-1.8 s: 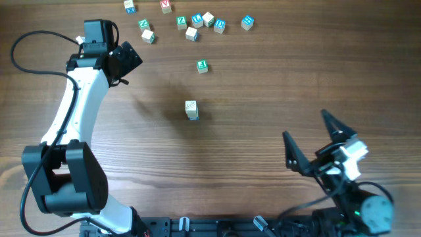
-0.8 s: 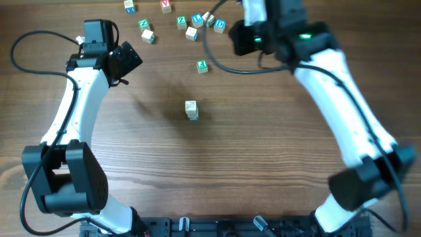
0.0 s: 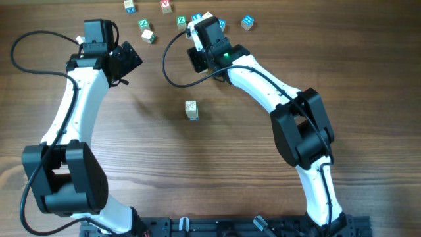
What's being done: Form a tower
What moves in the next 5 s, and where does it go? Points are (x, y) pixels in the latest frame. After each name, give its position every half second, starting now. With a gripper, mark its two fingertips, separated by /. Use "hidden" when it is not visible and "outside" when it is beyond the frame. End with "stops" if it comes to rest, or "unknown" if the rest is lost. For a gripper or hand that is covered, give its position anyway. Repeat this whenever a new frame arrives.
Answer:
green letter block: (202, 67) hidden hidden (228, 88) (228, 88) (228, 88) (230, 88) hidden hidden hidden hidden
robot's right gripper: (191, 54)/(204, 47) (196, 66)/(207, 60) (209, 73)/(216, 70) (219, 85)/(238, 79) (215, 88)/(240, 80) (224, 85)/(234, 82) (225, 87)/(236, 84) (228, 81)/(235, 79) (200, 75)/(209, 75) (184, 99)/(193, 98) (188, 102)/(197, 101)

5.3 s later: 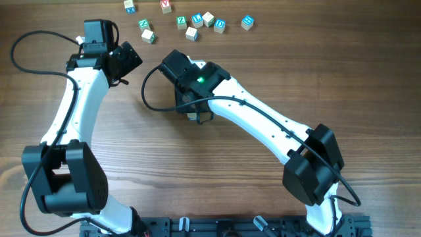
robot's right gripper: (189, 103)/(198, 102) (189, 105)/(199, 104) (186, 104)/(197, 104) (185, 103)/(197, 103) (186, 103)/(196, 102) (186, 103)/(195, 102) (176, 100)/(198, 98) (195, 11)/(201, 11) outside (219, 11)/(220, 11) (220, 22)/(220, 22)

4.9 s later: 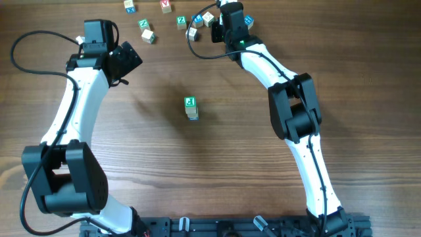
robot's right gripper: (219, 21)/(220, 21) (225, 40)/(225, 40) (217, 56)/(225, 55) (213, 54)/(235, 47) (210, 73)/(230, 63) (212, 73)/(228, 64) (219, 59)/(231, 56) (215, 65)/(228, 61) (219, 68)/(229, 65) (221, 61)/(228, 58) (197, 78)/(206, 77)

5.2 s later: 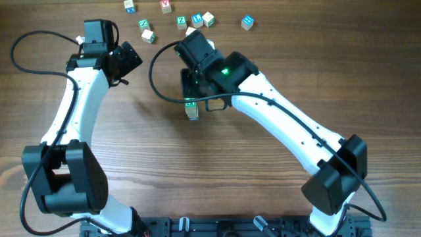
robot's right gripper: (189, 85)/(198, 84) (186, 96)/(194, 96) (188, 96)/(197, 95) (188, 96)/(197, 96) (188, 96)/(197, 96) (187, 97)/(196, 96) (186, 98)/(197, 97) (185, 98)/(198, 97) (183, 97)/(195, 96) (188, 70)/(217, 70) (221, 55)/(254, 61)

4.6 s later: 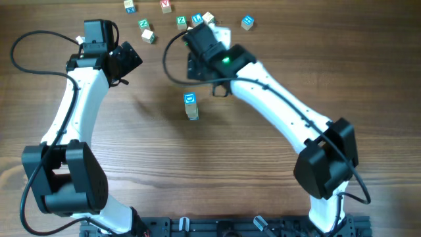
robot's left gripper: (106, 78)/(132, 60) (106, 78)/(132, 59) (106, 78)/(132, 59) (106, 78)/(132, 59) (65, 81)/(101, 57) (58, 162)/(93, 141) (56, 122)/(89, 119) (92, 124)/(119, 115) (101, 132)/(127, 120) stops
robot's right gripper: (198, 65)/(228, 67) (221, 55)/(253, 61) (232, 37)/(264, 45) (250, 32)/(281, 42) (250, 32)/(281, 42) (250, 32)/(281, 42) (250, 32)/(281, 42) (250, 32)/(281, 42) (250, 32)/(281, 42) (251, 38)/(283, 47) (275, 32)/(312, 44)

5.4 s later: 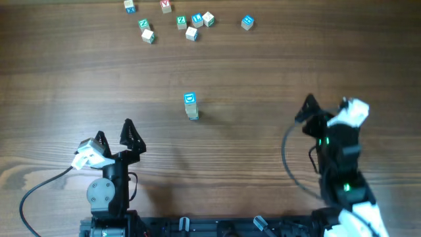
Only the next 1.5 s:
robot's right gripper: (309, 96)/(339, 110) (307, 117)/(335, 127) (308, 118)/(343, 120) (307, 118)/(342, 120)

